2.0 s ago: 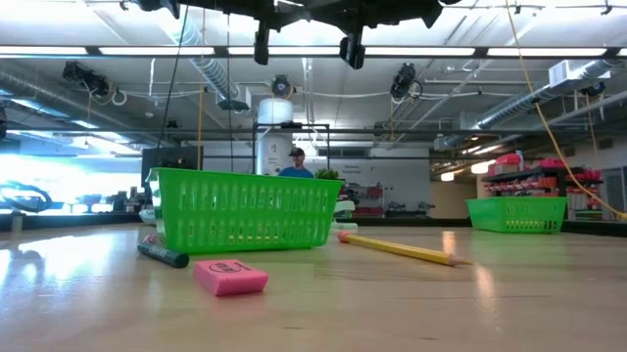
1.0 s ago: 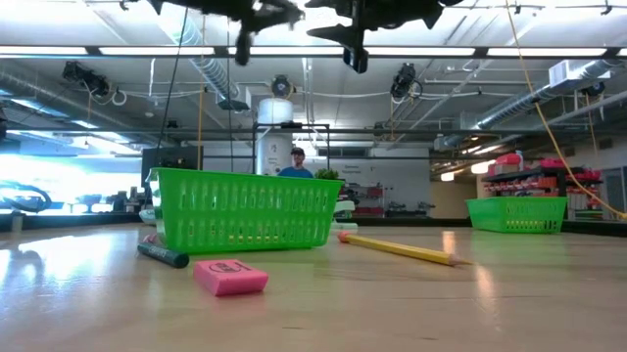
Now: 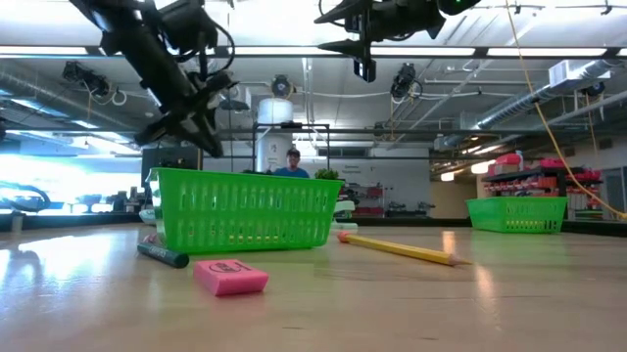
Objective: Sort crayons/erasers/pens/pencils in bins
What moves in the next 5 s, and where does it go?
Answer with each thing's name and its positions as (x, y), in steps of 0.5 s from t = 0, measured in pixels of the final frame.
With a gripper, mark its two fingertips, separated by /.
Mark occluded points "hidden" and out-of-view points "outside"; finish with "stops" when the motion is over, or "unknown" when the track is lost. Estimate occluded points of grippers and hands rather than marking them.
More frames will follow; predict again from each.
robot's left gripper: (220, 156)/(224, 154) (214, 164)/(217, 162) (243, 113)/(248, 106) (227, 45)/(231, 34) (192, 52)/(195, 45) (164, 102)/(167, 98) (205, 117)/(217, 105) (212, 175)/(224, 169) (209, 198)/(218, 195) (208, 212)/(223, 207) (197, 229)/(220, 223)
robot's right gripper: (315, 22)/(317, 46) (315, 25)/(318, 48) (316, 22)/(318, 45) (324, 9)/(326, 32) (319, 12)/(325, 36) (353, 69)/(366, 87) (359, 71)/(369, 89) (367, 80)/(375, 97) stops

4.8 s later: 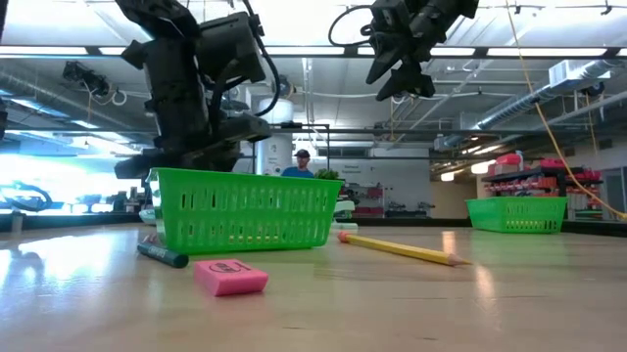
dark pen: hidden hidden hidden hidden hidden hidden hidden hidden (343, 233) (350, 232) (357, 231)
robot's left gripper: (200, 226)/(221, 221) (199, 230)/(218, 225) (193, 243)/(208, 241) (195, 243)/(198, 243) (205, 220)/(209, 219) (227, 173)/(228, 172) (239, 162)/(240, 162) (239, 120)/(240, 119) (226, 84)/(228, 82) (222, 80)/(224, 78) (224, 78)/(225, 76)
robot's right gripper: (368, 83)/(377, 99) (369, 83)/(377, 99) (368, 83)/(377, 99) (367, 83)/(376, 99) (367, 82)/(376, 99) (368, 81)/(377, 98) (370, 81)/(379, 98) (355, 81)/(362, 94) (344, 144)/(355, 155) (344, 187)/(352, 190) (345, 226)/(351, 227)

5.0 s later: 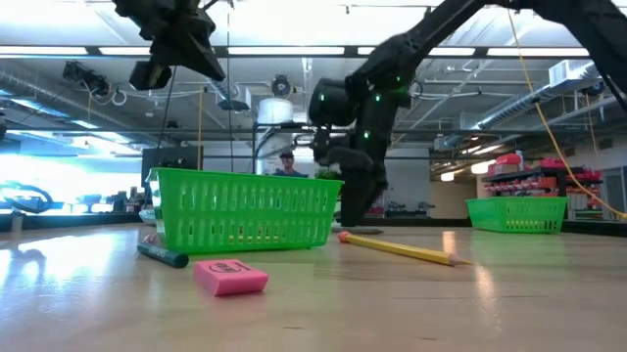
dark pen: (357, 231) (359, 228) (361, 226) (362, 224) (311, 169) (259, 114) (248, 130) (247, 117) stops
robot's left gripper: (224, 78)/(225, 76) (219, 78)/(221, 76) (220, 76)/(222, 74) (221, 76)/(222, 74) (222, 79)/(223, 77) (212, 80)/(214, 78) (215, 94)/(217, 92) (238, 94)/(251, 80) (242, 116)/(263, 95) (240, 116)/(260, 98) (240, 116)/(257, 101)
robot's right gripper: (345, 226)/(351, 227) (347, 230)/(354, 234) (354, 235)/(357, 235) (354, 226)/(355, 226) (310, 144)/(311, 147) (254, 112)/(256, 115) (245, 127)/(247, 130) (245, 114)/(247, 117) stops

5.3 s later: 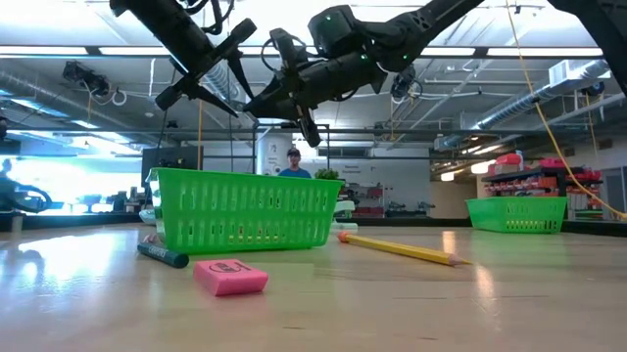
dark pen: (247, 112) (246, 110) (245, 106) (246, 104) (246, 103) (245, 102) (230, 119) hidden hidden hidden hidden
robot's left gripper: (240, 116)/(256, 102) (245, 111)/(260, 96) (246, 109)/(259, 96) (245, 109)/(258, 97) (247, 107)/(256, 99) (249, 106)/(252, 103) (230, 127)/(233, 125) (223, 156)/(228, 154) (221, 188)/(228, 186) (224, 177)/(232, 174) (234, 116)/(241, 110)
robot's right gripper: (245, 110)/(246, 113) (244, 103)/(245, 106) (244, 103)/(246, 107) (247, 99)/(248, 103) (245, 96)/(246, 100) (245, 96)/(246, 99) (254, 104)/(257, 113) (262, 81)/(263, 95) (287, 92)/(286, 107) (287, 121)/(287, 132) (273, 150)/(272, 152)

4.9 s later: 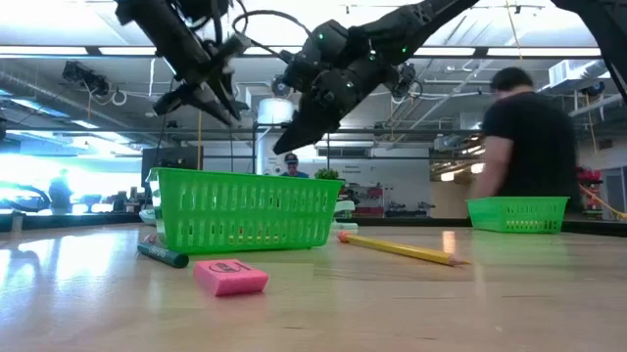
robot's left gripper: (234, 127)/(241, 121) (232, 86)/(237, 80) (264, 67)/(267, 62) (304, 96)/(311, 91) (292, 144)/(303, 140) (275, 186)/(286, 186) (270, 200)/(281, 201) (266, 216)/(276, 218) (254, 228)/(262, 231) (259, 231)/(268, 234) (273, 235)/(280, 236)
robot's right gripper: (278, 147)/(276, 151) (271, 145)/(273, 150) (338, 65)/(340, 77) (380, 48)/(381, 60) (423, 28)/(422, 40) (436, 24)/(435, 36) (440, 27)/(439, 39) stops

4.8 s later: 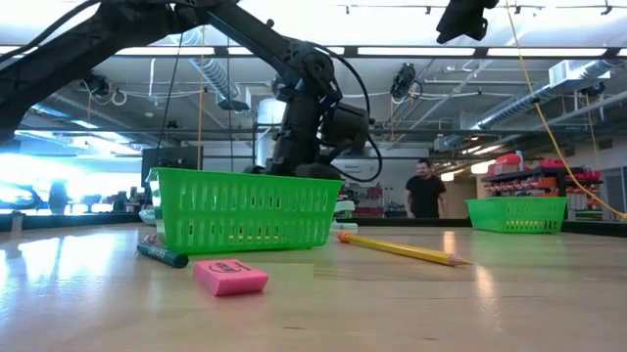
robot's left gripper: (270, 234)/(279, 236) (276, 236)/(280, 236) (284, 232)/(288, 233) (315, 188)/(318, 187) (311, 149)/(312, 149) (273, 145)/(274, 144) (222, 181)/(224, 181) (224, 180)/(226, 180) (209, 184)/(212, 184) (214, 194)/(218, 194) (209, 209)/(214, 209)
robot's right gripper: (438, 31)/(438, 42) (438, 31)/(437, 42) (438, 31)/(438, 42) (424, 28)/(425, 38) (423, 30)/(426, 40) (423, 37)/(429, 46) (409, 58)/(416, 67) (406, 57)/(411, 66) (422, 33)/(427, 41) (426, 37)/(429, 44) (426, 39)/(430, 46)

